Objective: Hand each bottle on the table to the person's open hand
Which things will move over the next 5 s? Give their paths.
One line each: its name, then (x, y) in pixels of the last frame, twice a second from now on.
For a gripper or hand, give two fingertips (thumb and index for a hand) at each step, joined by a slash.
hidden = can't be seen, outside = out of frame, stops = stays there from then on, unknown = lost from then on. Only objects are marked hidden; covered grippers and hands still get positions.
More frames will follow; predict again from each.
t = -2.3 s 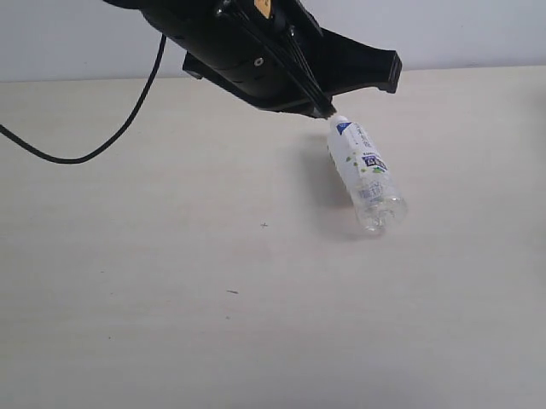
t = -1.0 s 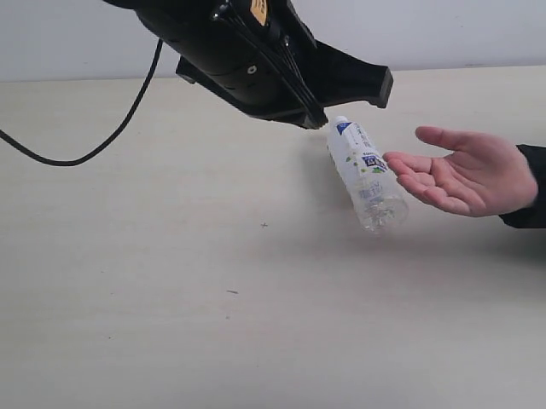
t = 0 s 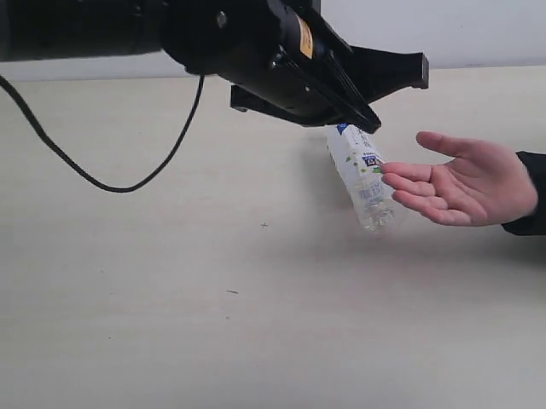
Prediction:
clear plastic bottle with white label: (363, 173) (363, 173) (363, 173) (360, 173) (350, 173) (343, 165) (343, 146) (359, 130) (397, 119) (461, 166) hidden
person's hand: (418, 137)/(382, 168) (430, 145)/(392, 188) (433, 148)/(392, 194) (434, 150)/(392, 197) (432, 151)/(391, 198) (431, 154)/(390, 201) (427, 156)/(383, 203) (425, 153)/(376, 200) (429, 149)/(375, 193) (442, 162)/(389, 210) outside
robot's left gripper: (381, 120)/(382, 120) (380, 142)/(456, 131) (352, 168)/(417, 159) (343, 176)/(407, 171) (341, 186)/(390, 183) (335, 186)/(385, 183) (336, 154)/(390, 150) (352, 136)/(411, 131) (389, 112)/(469, 106) (452, 160)/(544, 144) (461, 219)/(542, 204)

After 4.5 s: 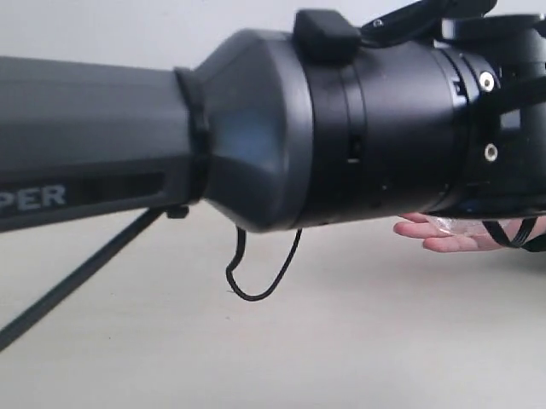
clear plastic bottle with white label: (461, 166) hidden hidden hidden (491, 189) hidden hidden hidden hidden hidden hidden
person's hand: (442, 162)/(389, 210) outside outside outside (478, 170)/(433, 209) outside outside outside outside outside outside
robot's left gripper: (452, 160)/(544, 144) (461, 219)/(542, 204) (457, 220)/outside (455, 219)/outside (436, 128)/(525, 128) (370, 102)/(372, 102) (304, 145)/(305, 146) (209, 143)/(210, 143) (91, 39)/(92, 39) outside outside

